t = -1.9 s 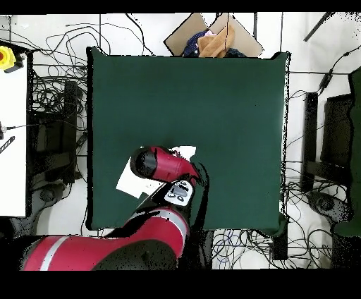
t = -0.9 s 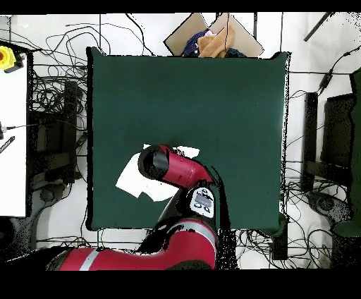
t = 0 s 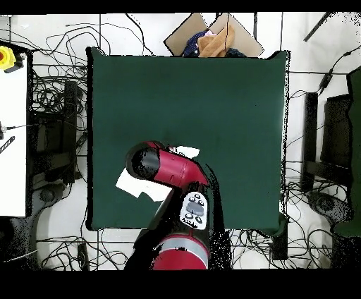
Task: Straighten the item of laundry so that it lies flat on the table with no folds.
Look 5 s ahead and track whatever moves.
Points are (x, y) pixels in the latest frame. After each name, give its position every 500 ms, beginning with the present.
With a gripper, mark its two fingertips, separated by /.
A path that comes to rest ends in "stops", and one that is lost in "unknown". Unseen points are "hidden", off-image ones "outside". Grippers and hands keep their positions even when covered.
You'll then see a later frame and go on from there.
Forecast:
gripper: (163, 147)/(163, 147) (160, 158)/(160, 158) (163, 172)/(163, 172) (163, 172)/(163, 172) (162, 172)/(162, 172) (162, 171)/(162, 171) (161, 169)/(161, 169) (162, 168)/(162, 168) (162, 168)/(162, 168) (162, 167)/(162, 167) (161, 164)/(161, 164)

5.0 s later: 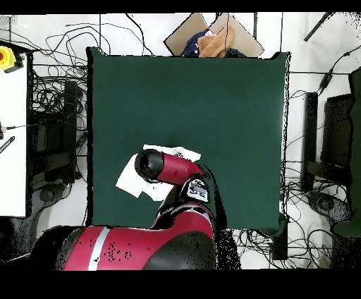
white printed T-shirt: (159, 171) (158, 170) (157, 168) (157, 160) (155, 147) (154, 138) stops
gripper: (161, 164)/(161, 164) (159, 158)/(159, 158) (158, 152)/(158, 152) (157, 146)/(157, 146) (154, 131)/(154, 131) (149, 123)/(149, 123) (154, 131)/(154, 131) (166, 126)/(166, 126) (168, 135)/(168, 135) (168, 153)/(168, 153) (169, 152)/(169, 152)

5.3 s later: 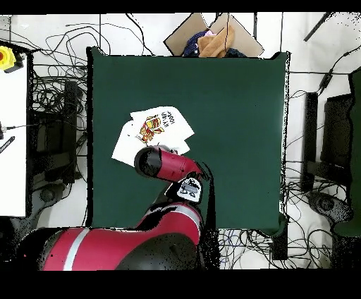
gripper: (169, 152)/(169, 152) (175, 157)/(175, 157) (204, 182)/(204, 182) (200, 192)/(200, 192) (176, 176)/(176, 176) (160, 169)/(160, 169) (157, 169)/(157, 169) (157, 168)/(157, 168) (160, 159)/(160, 159) (164, 153)/(164, 153) (162, 157)/(162, 157)

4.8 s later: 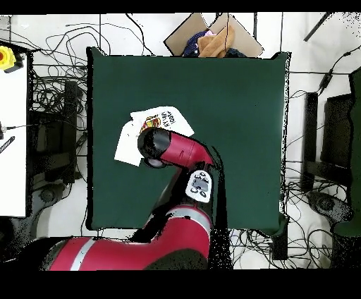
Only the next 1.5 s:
gripper: (163, 156)/(163, 156) (163, 153)/(163, 153) (176, 132)/(176, 132) (175, 139)/(175, 139)

